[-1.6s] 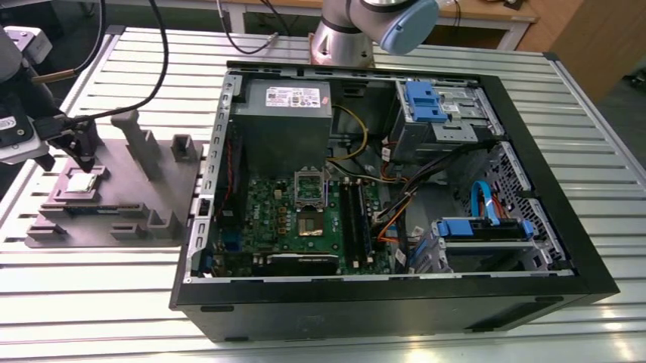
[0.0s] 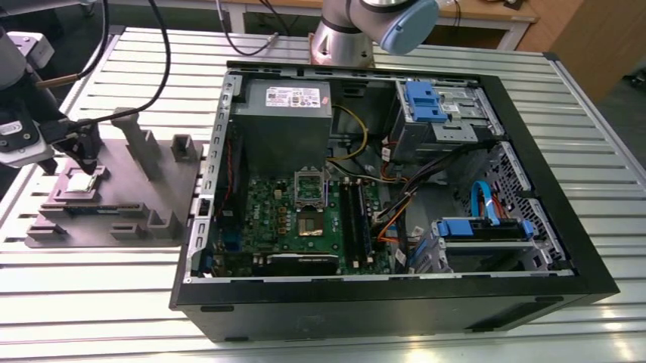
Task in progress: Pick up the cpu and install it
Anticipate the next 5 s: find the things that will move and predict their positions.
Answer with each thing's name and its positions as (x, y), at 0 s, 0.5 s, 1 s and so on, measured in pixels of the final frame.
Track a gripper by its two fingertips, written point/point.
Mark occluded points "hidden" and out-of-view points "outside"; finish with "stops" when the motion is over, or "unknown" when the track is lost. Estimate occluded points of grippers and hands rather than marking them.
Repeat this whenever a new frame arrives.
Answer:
gripper: (99, 178)/(65, 179) (102, 182)/(68, 182) (104, 183)/(71, 184) (103, 183)/(70, 184) (103, 185)/(71, 185) (104, 186)/(71, 187) stops

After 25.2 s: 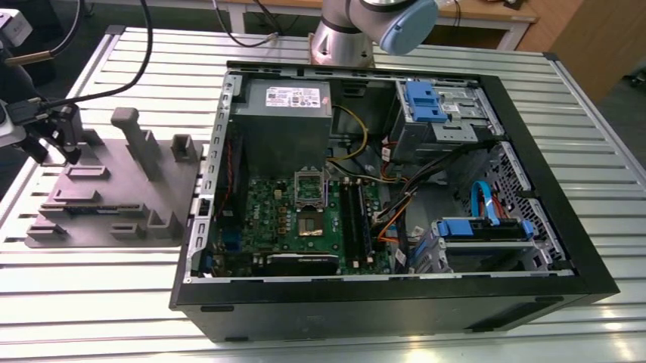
silver square CPU: (57, 156) (55, 155) (55, 154) (55, 154) (55, 154) (54, 154) (53, 153) (52, 151) (50, 149) (48, 147) (45, 144)
gripper: (82, 167)/(55, 167) (81, 166)/(54, 166) (80, 165)/(53, 165) (80, 165)/(53, 165) (80, 165)/(53, 165) (80, 165)/(53, 165) (80, 165)/(53, 165) (79, 163)/(52, 163) (76, 160)/(49, 160) (74, 158)/(47, 158) (72, 156)/(45, 156)

